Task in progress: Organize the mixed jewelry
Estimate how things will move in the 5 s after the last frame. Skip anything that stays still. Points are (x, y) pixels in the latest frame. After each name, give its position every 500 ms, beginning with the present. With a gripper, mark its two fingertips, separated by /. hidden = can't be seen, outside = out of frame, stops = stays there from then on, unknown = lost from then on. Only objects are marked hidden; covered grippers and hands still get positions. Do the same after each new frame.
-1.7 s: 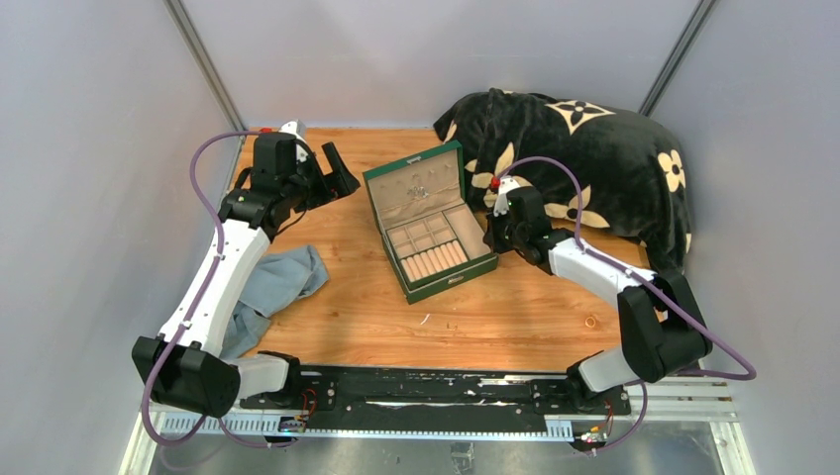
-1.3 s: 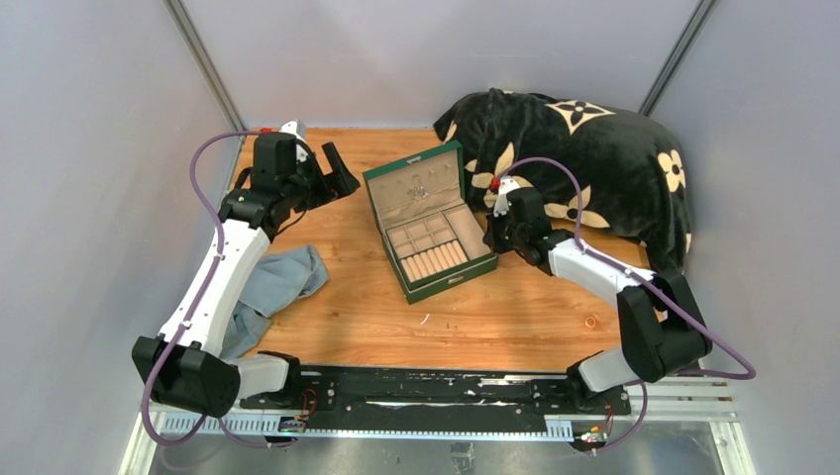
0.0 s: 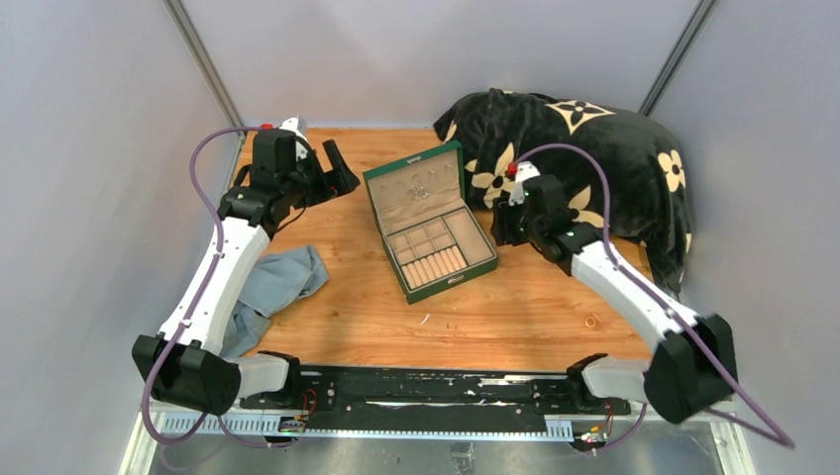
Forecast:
robot's left gripper: (322, 192)/(357, 180) (383, 189)/(423, 202) (357, 203)/(399, 209) (335, 208)/(377, 208) (338, 212)/(380, 213) (340, 213)/(381, 214) (341, 214)/(382, 215) (343, 216)/(384, 217) (379, 216)/(411, 219) (416, 250)/(435, 250) (436, 253)/(447, 251)
robot's right gripper: (492, 229)/(509, 225) (554, 257)/(579, 263) (478, 313)/(504, 305) (452, 321)/(464, 315) (451, 320)/(458, 316) (452, 321)/(457, 319) (451, 321)/(454, 320) (457, 318)/(457, 318) (472, 276)/(472, 276) (475, 261)/(475, 261) (461, 254)/(461, 254)

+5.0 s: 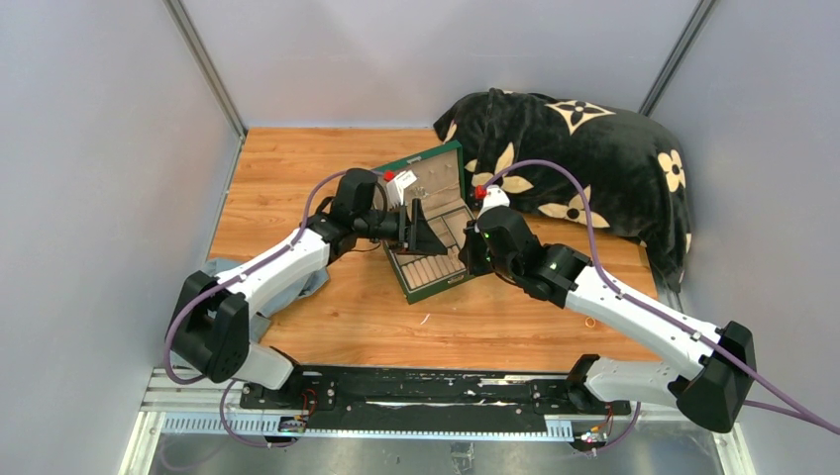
small gold ring: (459, 261) (456, 258) (455, 257) (453, 255) (452, 245) (454, 228) (455, 218) (455, 217) (456, 217) (463, 224) hidden
robot's left gripper: (436, 253)/(447, 251) (441, 259)/(449, 258) (447, 258)/(451, 257) (449, 258)/(449, 258) (449, 252)/(449, 252) (453, 227)/(453, 227) (453, 223)/(453, 223) (453, 221)/(453, 221) (452, 220)/(453, 220) (424, 213)/(431, 210) (368, 192)/(395, 192)
robot's right gripper: (461, 254)/(461, 254) (457, 250)/(457, 250) (457, 250)/(457, 250) (457, 250)/(457, 250) (460, 227)/(479, 225) (457, 224)/(467, 221) (457, 219)/(459, 219) (458, 220)/(459, 220) (458, 220)/(458, 220) (474, 221)/(474, 221) (458, 252)/(458, 252)

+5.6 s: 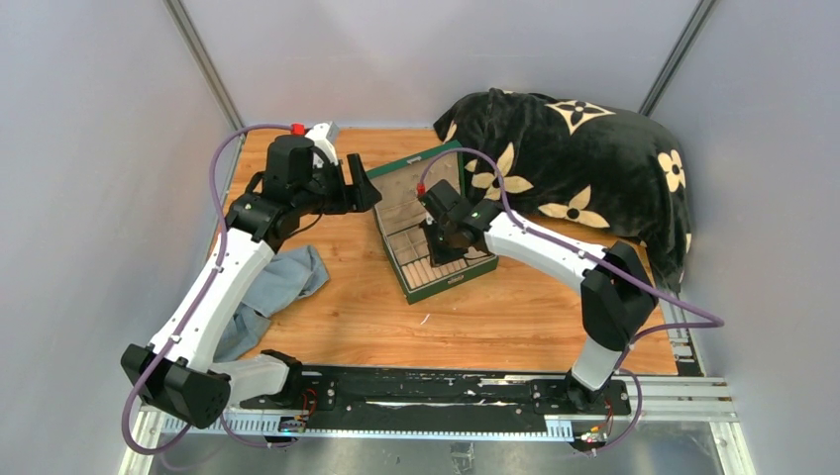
robot's left gripper: (349, 196)/(379, 194) (335, 197)/(366, 192) (329, 198)/(360, 193) (329, 202)/(360, 197) (329, 203)/(360, 198) stops
robot's right gripper: (434, 263)/(434, 263) (419, 274)/(419, 274) (413, 275)/(413, 275) (409, 270)/(409, 270) (408, 278)/(408, 278) (411, 280)/(411, 280) (413, 279)/(413, 279) (413, 278)/(416, 277) (416, 275)/(424, 272) stops

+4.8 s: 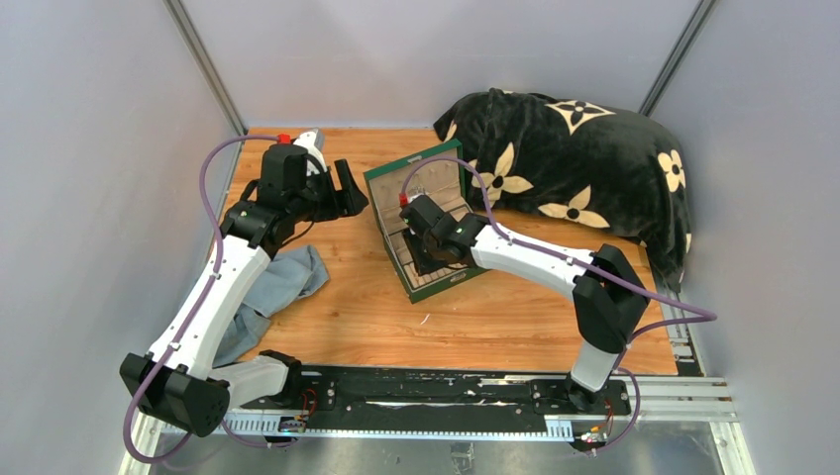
robot's left gripper: (335, 204)/(366, 199) (335, 204)/(365, 199) (335, 204)/(365, 199) (335, 204)/(365, 199) (335, 204)/(365, 199) (335, 204)/(365, 199) (351, 202)/(383, 203) (414, 222)/(444, 239) (432, 215)/(461, 230) stops
robot's right gripper: (417, 268)/(424, 265) (416, 274)/(424, 271) (417, 276)/(424, 274) (417, 277)/(424, 274) (417, 275)/(423, 272) (416, 274)/(423, 272) (460, 226)/(476, 224) (585, 260)/(603, 270) (609, 277)/(623, 289) (612, 279)/(625, 288) (605, 281)/(617, 290)

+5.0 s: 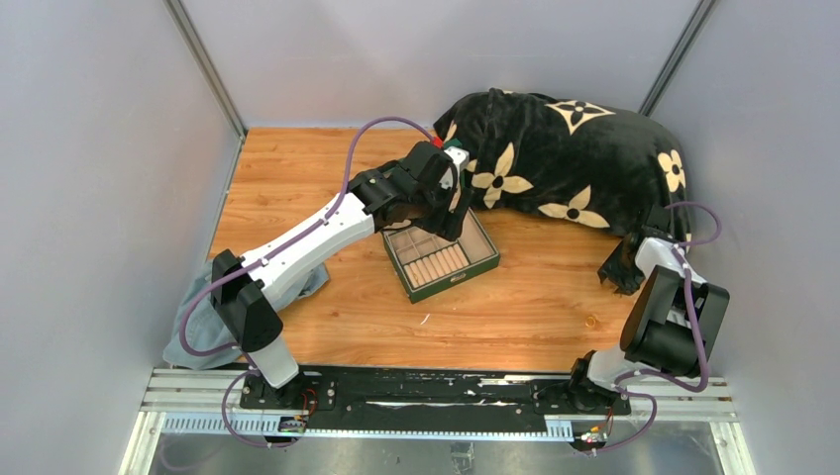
small gold ring: (613, 289) (613, 289) hidden hidden hidden hidden hidden hidden (483, 199) (476, 204) (474, 206)
robot's left gripper: (429, 218)/(460, 232) (431, 215)/(461, 229) (428, 216)/(458, 230) (383, 226)/(414, 241) (381, 229)/(411, 244) (387, 225)/(416, 242) (417, 210)/(439, 227) (454, 200)/(457, 227) (469, 199)/(464, 225) (481, 190)/(471, 205) (477, 197)/(464, 210)
robot's right gripper: (605, 281)/(617, 290) (604, 285)/(616, 294) (609, 291)/(609, 291) (590, 287)/(590, 287) (564, 285)/(564, 285) (528, 294)/(528, 294) (501, 240)/(501, 240) (490, 205)/(490, 205) (484, 199)/(484, 199) (477, 204)/(477, 204) (475, 205)/(475, 205)

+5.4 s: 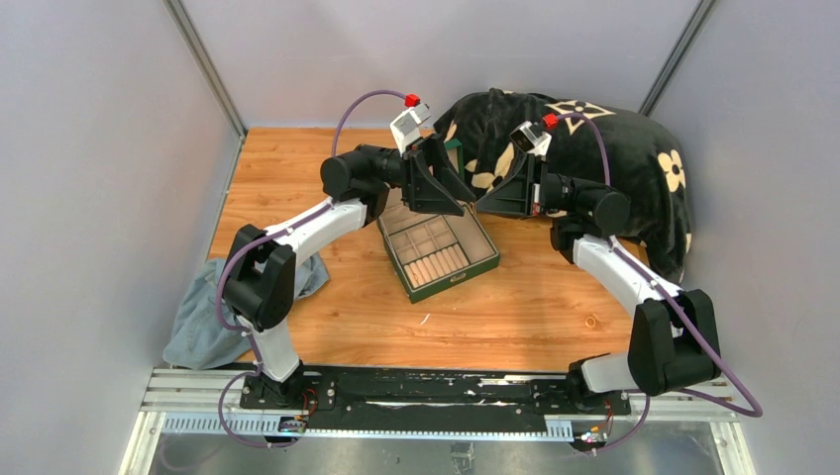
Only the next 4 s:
small gold ring: (472, 207) (471, 207) (470, 207) (469, 209) (463, 210) (458, 212) (452, 214) stops
robot's left gripper: (475, 198)/(465, 210) (472, 203)/(466, 210) (471, 204)/(466, 209) (470, 205)/(468, 207) (464, 206)/(464, 207) (445, 212)/(445, 212) stops
robot's right gripper: (473, 206)/(473, 206) (471, 206)/(471, 206) (471, 206)/(471, 206) (470, 206)/(470, 206) (475, 203)/(470, 205) (489, 198)/(493, 197) (475, 229)/(489, 226) (459, 231)/(469, 228) (452, 222)/(458, 220)

